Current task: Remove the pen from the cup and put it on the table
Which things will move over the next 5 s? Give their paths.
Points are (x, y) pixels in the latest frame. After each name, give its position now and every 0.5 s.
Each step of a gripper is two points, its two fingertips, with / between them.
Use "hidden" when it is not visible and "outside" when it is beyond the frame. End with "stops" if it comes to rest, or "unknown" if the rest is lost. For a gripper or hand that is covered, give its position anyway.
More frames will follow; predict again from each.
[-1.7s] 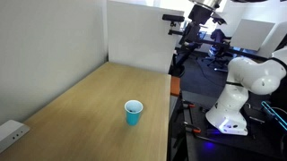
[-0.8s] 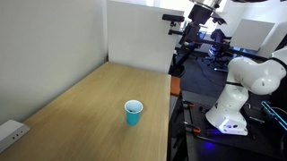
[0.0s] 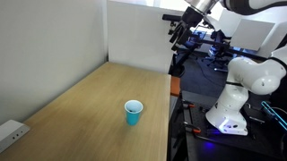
gripper: (170, 42)/(173, 49) (162, 43)/(168, 53) (156, 46)/(165, 57) (150, 52)/(161, 63) (146, 61)/(159, 70) (143, 69)/(158, 76) (142, 71)/(157, 77) (142, 73)/(157, 80) (139, 79)/(154, 85) (134, 87)/(150, 92) (133, 92)/(147, 97)

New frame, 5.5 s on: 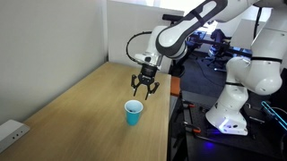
green pen: (132, 115) (132, 115) (132, 115) (132, 115) (132, 115) (132, 115) (132, 115) (132, 115) (130, 114) (130, 114) (132, 109)
gripper: (135, 95)/(145, 99) (136, 99)/(144, 101) (134, 101)/(141, 104) (129, 104)/(136, 106) (129, 107)/(135, 109) (129, 109)/(135, 111) (129, 111)/(134, 112) (128, 111)/(132, 112) (129, 111)/(131, 112) (129, 111)/(131, 112) (127, 109)/(130, 110)

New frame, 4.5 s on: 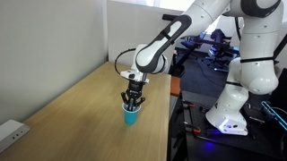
green pen: (130, 114) (132, 109) (134, 104) (135, 99) (135, 95) (136, 90) (139, 83) (140, 81) (142, 78) (141, 76) (140, 74)
gripper: (128, 111)/(131, 112) (127, 109)/(130, 110) (130, 104)/(133, 105) (135, 97)/(138, 98) (135, 92)/(137, 94) (137, 88)/(139, 89) (141, 78)/(144, 80) (143, 75)/(145, 77) (143, 75)/(144, 77) (141, 76)/(142, 78) (141, 73)/(142, 74)

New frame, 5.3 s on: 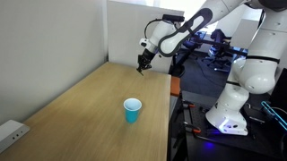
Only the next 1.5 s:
green pen: (140, 72) (138, 79) (136, 86) (134, 93)
gripper: (138, 70)/(140, 71) (134, 71)/(135, 72) (132, 70)/(136, 75) (129, 69)/(136, 77)

